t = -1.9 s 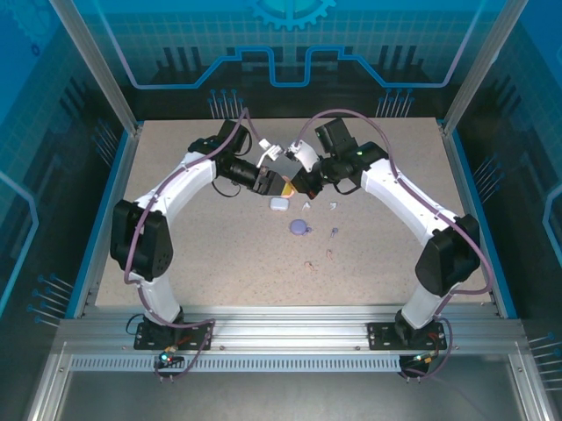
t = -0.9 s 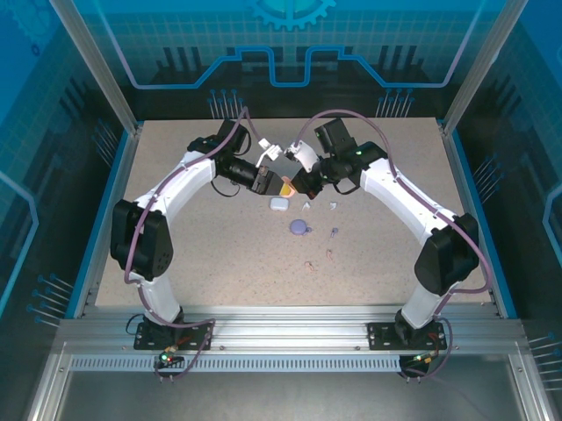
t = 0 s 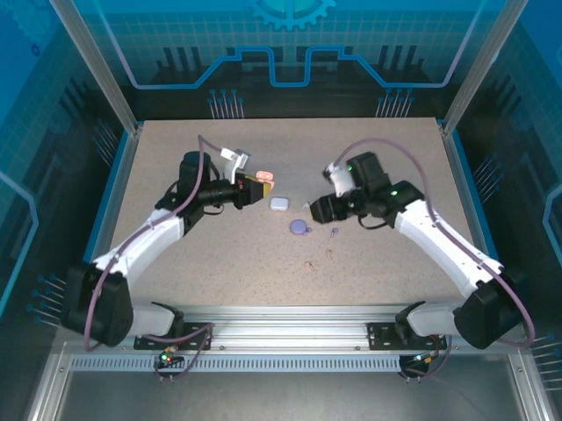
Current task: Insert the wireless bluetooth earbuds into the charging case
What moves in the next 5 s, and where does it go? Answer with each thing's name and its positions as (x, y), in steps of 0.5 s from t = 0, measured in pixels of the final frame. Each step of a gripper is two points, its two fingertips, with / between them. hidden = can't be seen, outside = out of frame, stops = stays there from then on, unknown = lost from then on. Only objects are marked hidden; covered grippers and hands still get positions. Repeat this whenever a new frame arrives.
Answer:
pink round charging case: (264, 180) (262, 169) (249, 157) (249, 156) (249, 155) (251, 157) (258, 163) (272, 173) (281, 177) stops
robot's left gripper: (266, 184)/(269, 186) (264, 173)/(268, 177) (251, 159)/(256, 163) (250, 157)/(256, 160) (250, 157)/(256, 161) (252, 160)/(258, 163) (257, 163)/(262, 168) (277, 177)/(281, 183) (283, 178)/(288, 184) (280, 176)/(285, 182) (279, 176)/(284, 182)
robot's right gripper: (313, 211)/(327, 205) (306, 259)/(320, 253) (304, 262)/(315, 257) (304, 266)/(314, 261) (305, 266)/(313, 262) (308, 264)/(311, 262) (305, 228)/(308, 227) (309, 163)/(313, 162) (286, 159)/(289, 157) (281, 175)/(283, 173) (279, 174)/(281, 172)

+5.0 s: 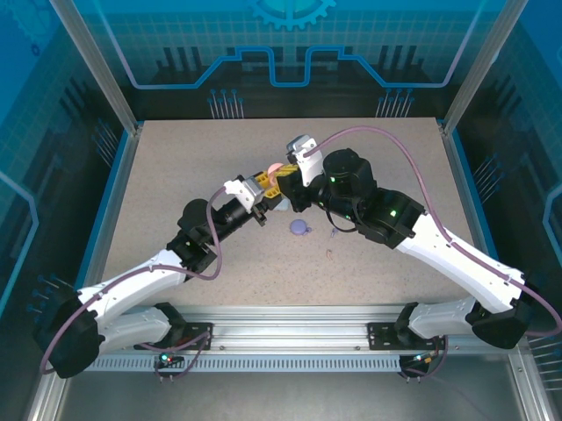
robot's right gripper: (279, 174)/(281, 172) (281, 170)/(283, 168) (282, 169)/(283, 167) (279, 169)/(281, 168) (279, 174)/(280, 173) (278, 180)/(279, 179) (272, 188)/(280, 179) (297, 168)/(320, 153) (332, 201)/(354, 205) (329, 239)/(344, 242) (324, 249)/(335, 250)

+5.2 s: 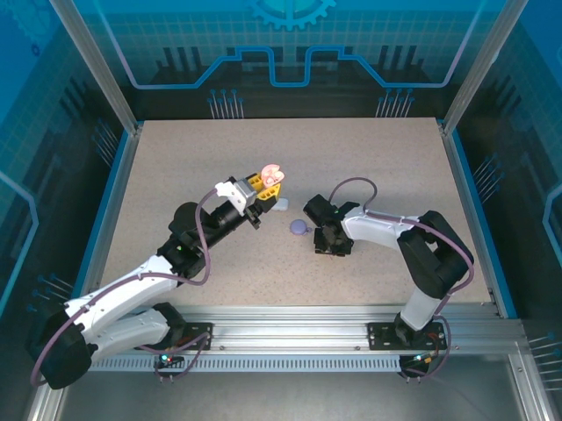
pink round charging case: (272, 175) (272, 175) (272, 175) (273, 175) (273, 175) (274, 176) (281, 173) (286, 170) stops
pink earbud: (270, 180) (270, 180) (270, 180) (270, 180) (270, 180) (271, 181) (278, 178) (283, 174) stops
pink earbud: (329, 253) (329, 253) (330, 254) (331, 255) hidden hidden hidden (299, 157) (295, 163) stops
robot's left gripper: (273, 177)/(278, 183) (273, 177)/(278, 183) (274, 177)/(279, 183) (274, 178)/(279, 183) (274, 178)/(279, 183) (275, 178)/(280, 184) (284, 177)/(289, 183) (288, 172)/(293, 178) stops
robot's right gripper: (323, 249)/(333, 250) (324, 250)/(333, 251) (325, 250)/(333, 251) (326, 251)/(330, 251) (326, 249)/(327, 249) (327, 186)/(327, 186) (320, 133)/(320, 133) (298, 150)/(298, 150) stops

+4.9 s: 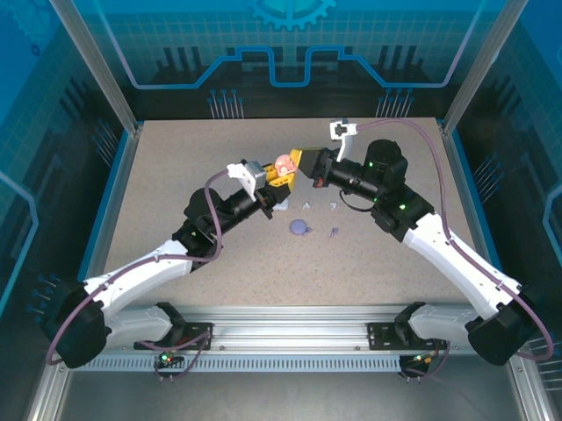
pink round charging case: (285, 166) (287, 167) (288, 169) (288, 169) (286, 167) (290, 175) (294, 183) (295, 189) (284, 186) (265, 178) hidden
pink earbud: (283, 170) (284, 172) (286, 174) (286, 173) (284, 171) (287, 179) (289, 185) hidden hidden hidden hidden
pink earbud: (293, 164) (293, 167) (293, 170) (293, 171) (292, 168) (296, 177) (299, 183) hidden hidden hidden hidden
robot's left gripper: (288, 168)/(293, 174) (289, 170)/(294, 175) (290, 172)/(295, 177) (290, 172)/(295, 177) (290, 169)/(294, 174) (290, 171)/(295, 176) (294, 186)/(298, 191) (298, 192)/(301, 197) (293, 187)/(297, 191) (250, 185)/(255, 184) (251, 188)/(255, 186)
robot's right gripper: (295, 153)/(295, 153) (295, 157)/(295, 157) (296, 161)/(297, 161) (295, 167)/(300, 165) (293, 164)/(312, 159) (310, 140)/(329, 138) (296, 142)/(297, 142) (287, 169)/(287, 169) (305, 176)/(318, 175) (313, 208)/(335, 210) (297, 212)/(320, 212)

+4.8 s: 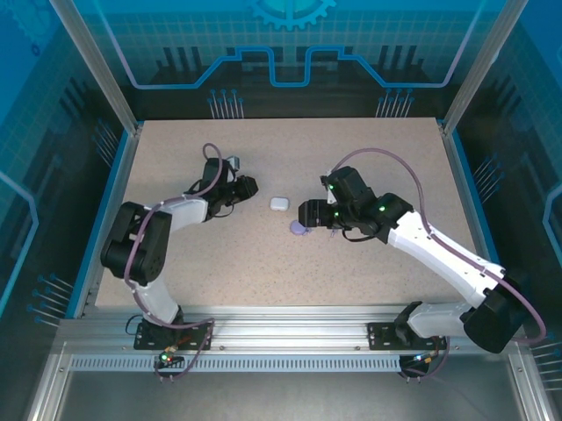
robot's left gripper: (251, 187)/(255, 186) (238, 192)/(242, 189) (226, 195)/(240, 186) (198, 172)/(220, 158) (185, 156)/(206, 140) (185, 158)/(202, 138) (190, 160)/(207, 140) (192, 171)/(211, 151) (194, 180)/(212, 159) (194, 180)/(213, 159) (204, 181)/(223, 162)
robot's right gripper: (303, 214)/(326, 214) (289, 212)/(312, 211) (286, 210)/(310, 208) (284, 208)/(316, 205) (281, 211)/(313, 209) (281, 214)/(312, 217) (266, 199)/(295, 202) (267, 197)/(294, 201) (266, 201)/(292, 204) (275, 207)/(305, 211) (276, 218)/(305, 223)

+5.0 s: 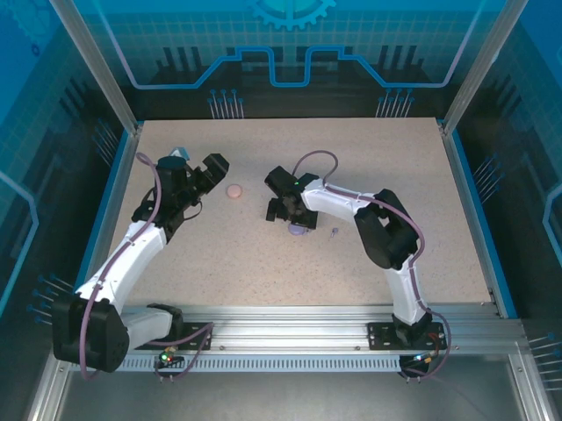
purple round charging case: (297, 227) (284, 229) (280, 228) (277, 228) stops
robot's right gripper: (276, 218)/(304, 223) (262, 224)/(291, 227) (268, 227)/(294, 234) (271, 229)/(287, 231) (267, 231)/(285, 226) (263, 228)/(287, 230) (262, 227)/(284, 231) (263, 227)/(282, 229) (263, 227)/(283, 226) (265, 226)/(283, 227) (268, 228)/(285, 229)

